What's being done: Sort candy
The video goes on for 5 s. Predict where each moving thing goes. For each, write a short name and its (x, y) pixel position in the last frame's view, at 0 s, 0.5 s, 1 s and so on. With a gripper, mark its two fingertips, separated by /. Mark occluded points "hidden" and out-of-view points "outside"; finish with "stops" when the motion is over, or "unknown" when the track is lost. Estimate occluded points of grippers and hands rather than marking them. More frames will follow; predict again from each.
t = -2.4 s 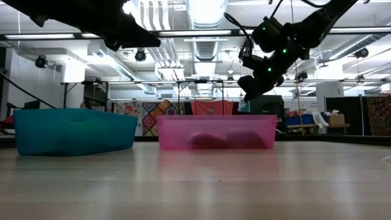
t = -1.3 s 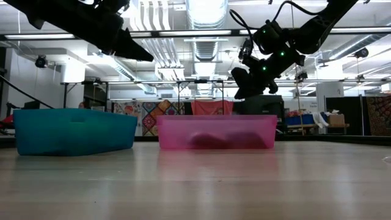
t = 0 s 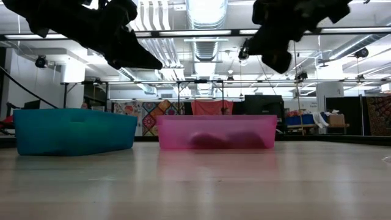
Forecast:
brown candy packet: hidden hidden hidden hidden hidden hidden hidden (293, 72) (222, 83) hidden hidden
robot's left gripper: (161, 66)/(161, 66) (164, 53)/(164, 53) (167, 51)/(167, 51) (172, 26)/(172, 26) (174, 24)/(174, 24) (174, 24)/(174, 24) (173, 18)/(173, 18) outside (145, 2)/(145, 2) (148, 7)/(148, 7) (148, 8)/(148, 8)
robot's right gripper: (246, 45)/(245, 51) (312, 20)/(307, 29) outside outside outside outside outside (296, 76)/(289, 79) (226, 93)/(226, 93) (219, 121)/(220, 120) (213, 122)/(216, 122)

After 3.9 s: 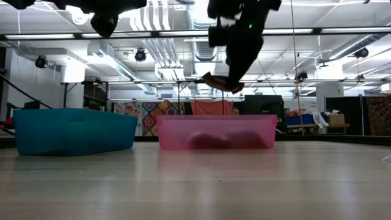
red candy in clear wrapper: (389, 161) (389, 161) (389, 161) (389, 161) (389, 161) (389, 161) (389, 161) (388, 159) (388, 156) (387, 153) (329, 123)
robot's left gripper: (145, 1)/(144, 1) (148, 7)/(148, 7) (148, 7)/(148, 7) (151, 17)/(151, 17) (151, 17)/(151, 17) (151, 17)/(151, 17) (151, 17)/(151, 17) (150, 21)/(150, 21) (149, 25)/(149, 25) (151, 35)/(151, 35) (150, 31)/(150, 31)
robot's right gripper: (229, 88)/(229, 89) (219, 117)/(220, 116) (215, 124)/(218, 124) (213, 122)/(215, 122) (211, 121)/(214, 121) (223, 88)/(225, 90) (256, 53)/(259, 62) (361, 70)/(364, 75) outside outside outside

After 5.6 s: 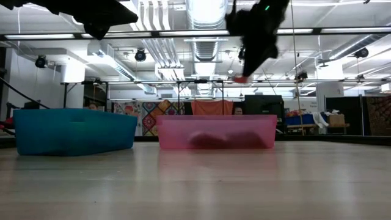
robot's left gripper: (136, 19)/(136, 19) (133, 23)/(133, 23) (133, 26)/(133, 26) (130, 36)/(130, 36) (117, 43)/(117, 43) (116, 37)/(116, 37) (95, 35)/(95, 35) (82, 53)/(82, 53) (84, 63)/(84, 63) (84, 69)/(84, 69) (85, 72)/(85, 72)
robot's right gripper: (248, 76)/(248, 76) (217, 96)/(217, 96) (215, 115)/(216, 115) (205, 102)/(213, 104) (209, 68)/(211, 72) (250, 58)/(248, 63) (270, 61)/(267, 65) (285, 62)/(281, 64) (285, 62)/(282, 66) (306, 86)/(301, 87) (312, 57)/(306, 61)

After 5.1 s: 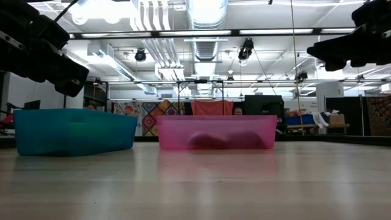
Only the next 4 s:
robot's right gripper: (313, 56)/(307, 59) (324, 53)/(315, 56) outside/(374, 17) (299, 65)/(300, 72) (300, 63)/(299, 64) stops

